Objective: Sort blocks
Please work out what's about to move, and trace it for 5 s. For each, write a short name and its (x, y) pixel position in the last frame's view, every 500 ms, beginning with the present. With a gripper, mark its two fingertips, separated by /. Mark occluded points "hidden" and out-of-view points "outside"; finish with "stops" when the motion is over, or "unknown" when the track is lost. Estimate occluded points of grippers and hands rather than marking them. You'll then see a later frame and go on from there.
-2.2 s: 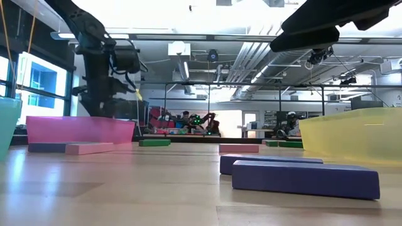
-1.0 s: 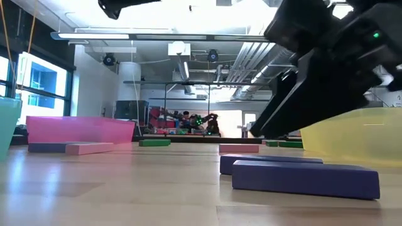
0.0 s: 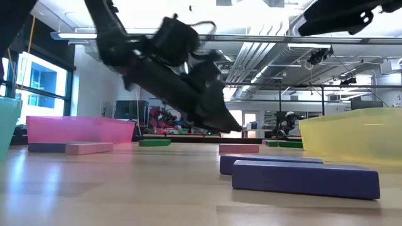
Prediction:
pink block: (239, 148) (234, 147) (198, 120) (68, 17) hidden hidden hidden hidden hidden hidden hidden
purple block: (53, 148) (53, 148) (53, 148) (53, 148) (53, 148) (53, 148) (53, 148) (53, 148) (80, 148) (113, 149) (127, 149)
pink block: (90, 148) (90, 148) (90, 148) (90, 148) (90, 148) (90, 148) (90, 148) (90, 148) (113, 149) (142, 150) (155, 150)
robot's left gripper: (230, 132)/(239, 130) (225, 156)/(231, 158) (218, 123)/(219, 123) outside outside outside (55, 34)/(52, 19) (91, 86)/(92, 87) (56, 127)/(50, 129) (95, 143)/(93, 143) (155, 136)/(159, 133)
robot's right gripper: (304, 20)/(299, 33) (315, 7)/(307, 23) (315, 8)/(307, 24) (313, 24)/(306, 36) (310, 15)/(302, 27) stops

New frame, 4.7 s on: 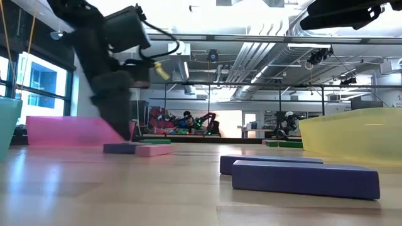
purple block: (126, 149) (128, 149) (130, 149) (131, 149) (147, 107) (166, 43) hidden (236, 5) (269, 41) (355, 97) hidden
pink block: (154, 150) (156, 150) (158, 150) (160, 150) (164, 151) stops
robot's left gripper: (129, 140)/(131, 138) (141, 129)/(140, 128) (116, 151)/(110, 154) (115, 157)/(109, 161) (119, 121)/(118, 121) (176, 10)/(174, 2) outside outside (194, 43)/(194, 26) (215, 60)/(221, 45) (216, 60)/(221, 44)
robot's right gripper: (309, 13)/(302, 26) (309, 13)/(302, 26) (309, 13)/(302, 26) (309, 13)/(302, 26) (307, 38)/(300, 44) outside outside outside (274, 15)/(274, 20) (380, 121)/(383, 119) (388, 146)/(393, 142)

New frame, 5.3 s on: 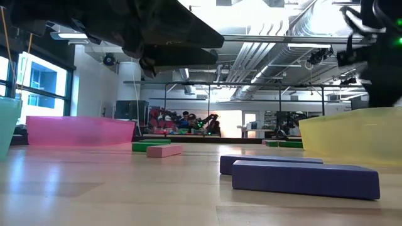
pink block: (164, 151) (164, 151) (164, 151) (169, 150) (165, 152) (173, 152) (159, 126) (79, 25) hidden hidden hidden
teal plastic bin: (8, 128) (8, 128) (8, 128) (8, 128) (8, 128) (8, 128) (8, 128) (8, 128) (8, 128) (9, 128) (17, 129)
robot's left gripper: (215, 60)/(221, 45) (178, 99)/(189, 91) (160, 132)/(172, 128) (167, 146)/(179, 147) (165, 112)/(179, 113) (161, 148)/(175, 154) (151, 145)/(154, 148) (6, 8)/outside outside outside outside
robot's right gripper: (370, 122)/(377, 117) (301, 25)/(303, 38) (300, 29)/(299, 42) stops

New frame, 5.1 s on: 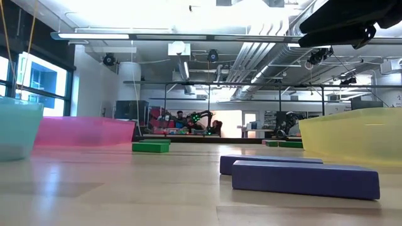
robot's left gripper: outside outside outside (142, 22)/(153, 10) (147, 37)/(160, 26) (151, 43)/(165, 34) (148, 50)/(161, 42) (149, 50)/(162, 42) (151, 51)/(165, 43) (151, 57)/(164, 48) (170, 112)/(171, 116)
robot's right gripper: (301, 31)/(299, 44) (302, 31)/(300, 45) (288, 107)/(270, 112) (259, 157)/(249, 151) (250, 125)/(255, 126) (259, 170)/(262, 163) (294, 94)/(295, 93) (358, 117)/(361, 117) (351, 145)/(356, 146) (341, 131)/(349, 134) (309, 16)/(306, 32)

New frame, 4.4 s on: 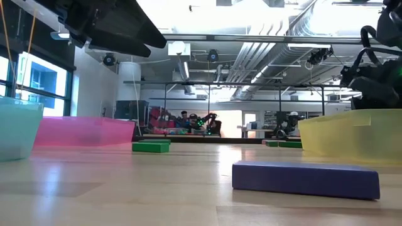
green block: (150, 147) (150, 147) (150, 147) (150, 147) (143, 141) (100, 103) hidden hidden hidden hidden hidden
robot's left gripper: (151, 53)/(165, 44) (163, 104)/(169, 105) (174, 128)/(166, 132) (157, 154)/(153, 158) (162, 142)/(163, 144) (110, 91)/(114, 94) (69, 127)/(75, 129) (70, 127)/(79, 131) (79, 122)/(89, 125) (142, 85)/(149, 82) (153, 117)/(163, 115)
robot's right gripper: (345, 141)/(353, 143) (308, 39)/(309, 51) (317, 26)/(312, 43) (316, 40)/(311, 56) (315, 39)/(311, 55) (315, 34)/(310, 52) (315, 35)/(310, 52) (315, 35)/(310, 53) (315, 38)/(310, 55) (311, 60)/(306, 75) (308, 61)/(304, 75)

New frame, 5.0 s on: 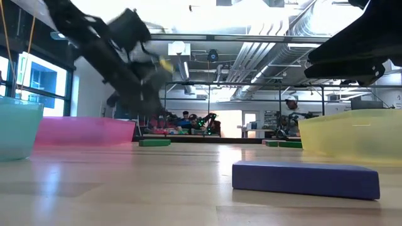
green block: (154, 143) (158, 143) (161, 144) (161, 144) (133, 134) (105, 123) (82, 115) hidden hidden hidden hidden
robot's left gripper: (153, 117)/(163, 115) (153, 142)/(164, 143) (163, 124)/(174, 123) (157, 149)/(166, 150) (157, 111)/(160, 111) (96, 101)/(99, 102) (79, 120)/(83, 123) (79, 116)/(88, 122) (141, 97)/(150, 96) (176, 46)/(182, 36) (173, 62)/(181, 55)
robot's right gripper: (308, 61)/(304, 75) (308, 61)/(304, 75) (308, 61)/(304, 75) (308, 61)/(304, 75) (308, 60)/(304, 75) (304, 61)/(301, 75) (302, 62)/(299, 76) (302, 62)/(299, 76) (298, 53)/(298, 66) (267, 36)/(273, 44) (278, 111)/(286, 111)

